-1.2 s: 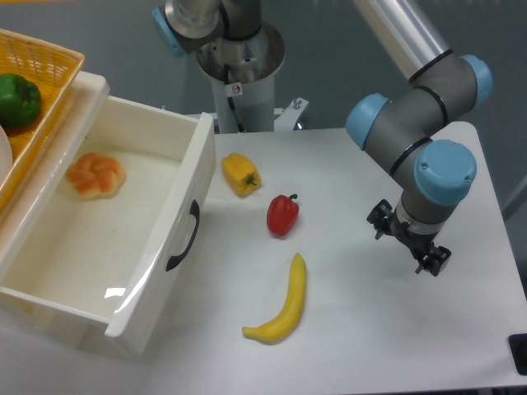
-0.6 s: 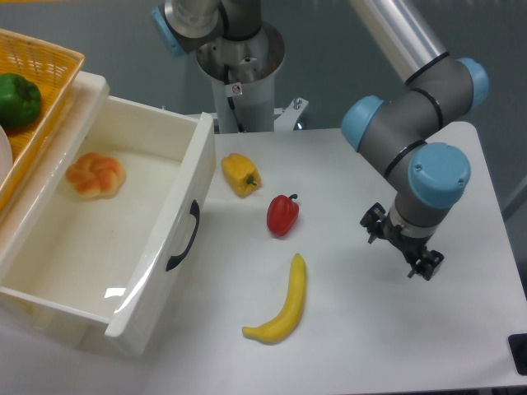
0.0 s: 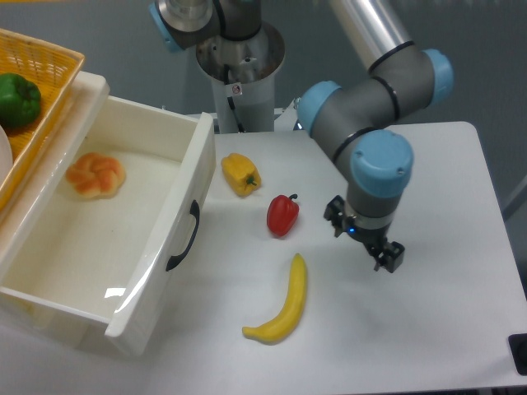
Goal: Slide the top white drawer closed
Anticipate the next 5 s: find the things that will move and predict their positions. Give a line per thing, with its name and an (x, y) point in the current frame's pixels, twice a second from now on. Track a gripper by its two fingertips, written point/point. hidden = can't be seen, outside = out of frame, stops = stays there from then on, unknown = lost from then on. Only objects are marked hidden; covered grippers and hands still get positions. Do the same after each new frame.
white drawer with black handle: (105, 224) (105, 224) (105, 224) (105, 224) (105, 224) (105, 224) (105, 224) (96, 220) (85, 215) (69, 210) (49, 205)
gripper: (379, 262)/(343, 231) (328, 274)/(304, 262) (283, 278)/(276, 276) (245, 264)/(245, 264) (218, 257)/(218, 257) (210, 247)/(210, 247) (197, 243)/(197, 243) (189, 238)/(189, 238) (178, 233)/(178, 233) (165, 230)/(165, 230) (148, 223)/(148, 223)

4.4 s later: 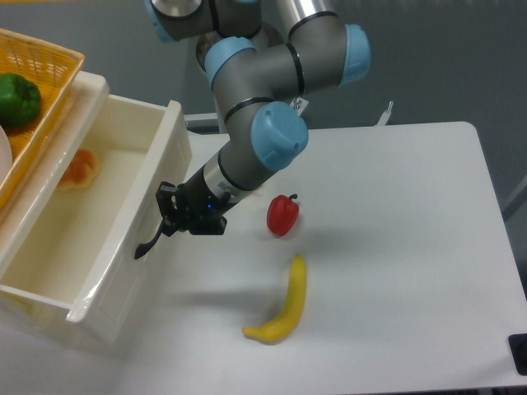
white drawer with black handle: (73, 211) (53, 207) (33, 202) (16, 197) (8, 195) stops
gripper: (166, 231)/(166, 231) (151, 224)/(151, 224) (129, 216)/(129, 216) (113, 212)/(113, 212) (102, 209)/(102, 209) (104, 212)/(100, 209) (160, 230)/(138, 217) (226, 250)/(190, 235) (269, 268)/(220, 250) (347, 265)/(303, 239) (389, 258)/(351, 229)

